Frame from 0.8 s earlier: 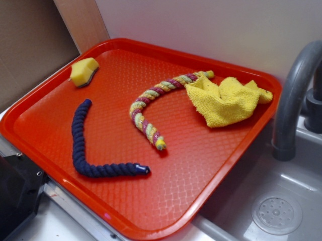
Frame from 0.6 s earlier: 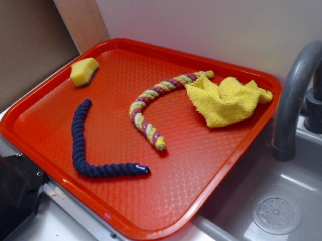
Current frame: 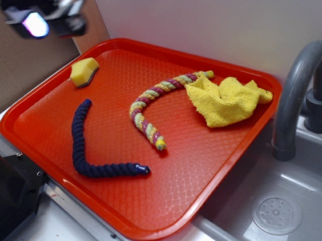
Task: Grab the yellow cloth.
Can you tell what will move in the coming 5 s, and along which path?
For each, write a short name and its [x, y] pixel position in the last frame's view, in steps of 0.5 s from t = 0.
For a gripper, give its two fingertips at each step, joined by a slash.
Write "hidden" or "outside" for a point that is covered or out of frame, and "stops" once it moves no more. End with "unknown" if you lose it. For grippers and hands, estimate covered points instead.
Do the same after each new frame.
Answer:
yellow cloth: [226, 100] [226, 100] [226, 100] [226, 100] [229, 101] [231, 104] [224, 111] [221, 114] [223, 117] [224, 118] [218, 124]
robot's right gripper: [47, 33]/[77, 31] [151, 56]/[183, 46] [168, 62]/[198, 49] [168, 62]/[198, 50] [216, 80]/[249, 73] [241, 95]/[260, 94] [239, 95]/[253, 97] [226, 69]/[254, 80] [229, 98]/[252, 116] [253, 119]/[272, 141] [256, 122]/[267, 136]

